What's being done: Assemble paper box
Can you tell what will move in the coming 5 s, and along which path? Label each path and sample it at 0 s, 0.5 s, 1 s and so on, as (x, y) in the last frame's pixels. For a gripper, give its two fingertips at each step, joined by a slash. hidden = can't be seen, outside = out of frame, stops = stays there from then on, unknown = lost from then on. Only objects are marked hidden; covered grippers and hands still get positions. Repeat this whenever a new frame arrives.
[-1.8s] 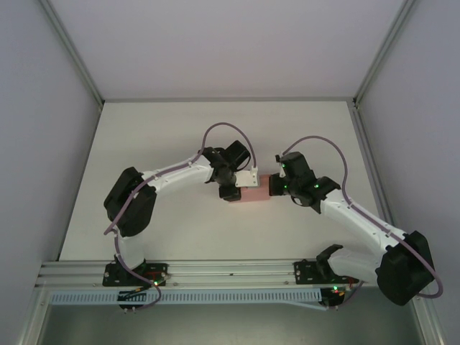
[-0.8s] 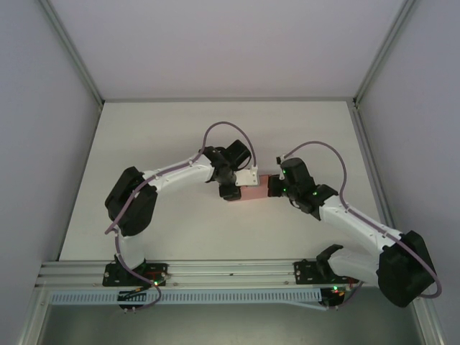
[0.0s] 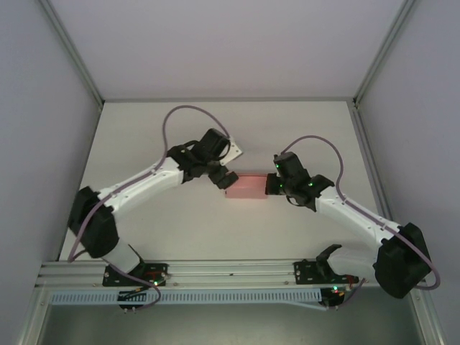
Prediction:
pink paper box: (247, 185) (244, 185) (244, 185) (243, 185) (243, 184) (244, 185) (245, 187) (247, 188) (250, 191) (254, 196) (254, 196)
robot's left gripper: (215, 153)/(233, 174) (216, 168)/(225, 175) (221, 172)/(226, 176) (225, 174)/(225, 174) (225, 174)/(225, 174) (225, 176)/(225, 176) (227, 176)/(227, 176) (227, 183)/(227, 183) (233, 183)/(233, 183) stops
robot's right gripper: (268, 177)/(268, 177) (265, 176)/(265, 176) (265, 176)/(265, 176) (264, 177)/(265, 177) (263, 178)/(263, 178) (263, 178)/(263, 178) (264, 178)/(264, 178) (265, 182)/(265, 182) (256, 184)/(273, 184) (272, 177)/(290, 182) (277, 185)/(288, 189)

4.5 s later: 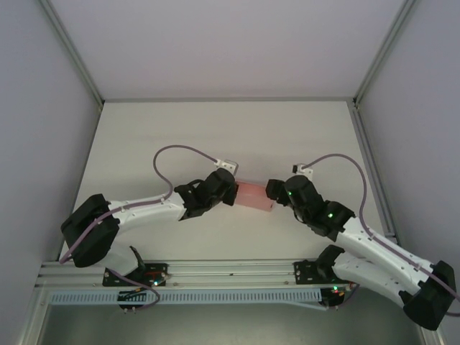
pink paper box: (254, 196) (254, 196) (254, 197) (253, 199) (250, 203) (249, 205) (249, 206) (250, 206) (252, 207) (253, 208) (251, 211)
robot's left gripper: (234, 184)/(234, 184) (235, 184)/(235, 184) (236, 184)/(236, 184) (219, 187)/(237, 194) (222, 191)/(246, 204) (212, 194)/(233, 196) (226, 197)/(234, 199) (233, 198)/(236, 200) (233, 198)/(237, 199) (227, 186)/(251, 199) (179, 168)/(206, 167)
robot's right gripper: (271, 178)/(288, 182) (277, 185)/(288, 189) (276, 189)/(285, 193) (278, 189)/(286, 193) (274, 192)/(282, 196) (273, 192)/(280, 196) (272, 190)/(278, 193) (273, 189)/(278, 190) (275, 189)/(280, 189) (265, 187)/(276, 187) (250, 188)/(271, 172)

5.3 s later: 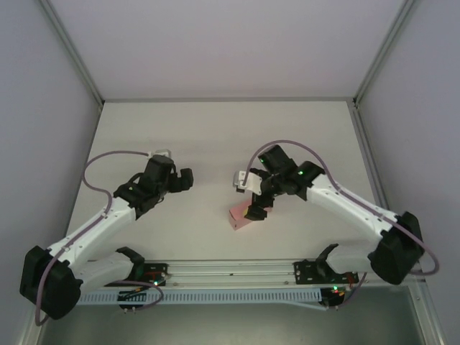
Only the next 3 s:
pink paper box: (251, 211) (251, 211) (251, 190) (245, 173) stops
robot's left gripper: (162, 176)/(187, 172) (164, 178)/(189, 174) (164, 178)/(189, 174) (163, 178)/(189, 174) (163, 177)/(188, 173) (136, 167)/(162, 158) (120, 169)/(145, 163)
robot's right gripper: (241, 208)/(243, 180) (247, 216)/(244, 196) (246, 194)/(246, 183) (239, 166)/(240, 156) (232, 191)/(235, 166) (269, 154)/(292, 138) (311, 163)/(338, 165)

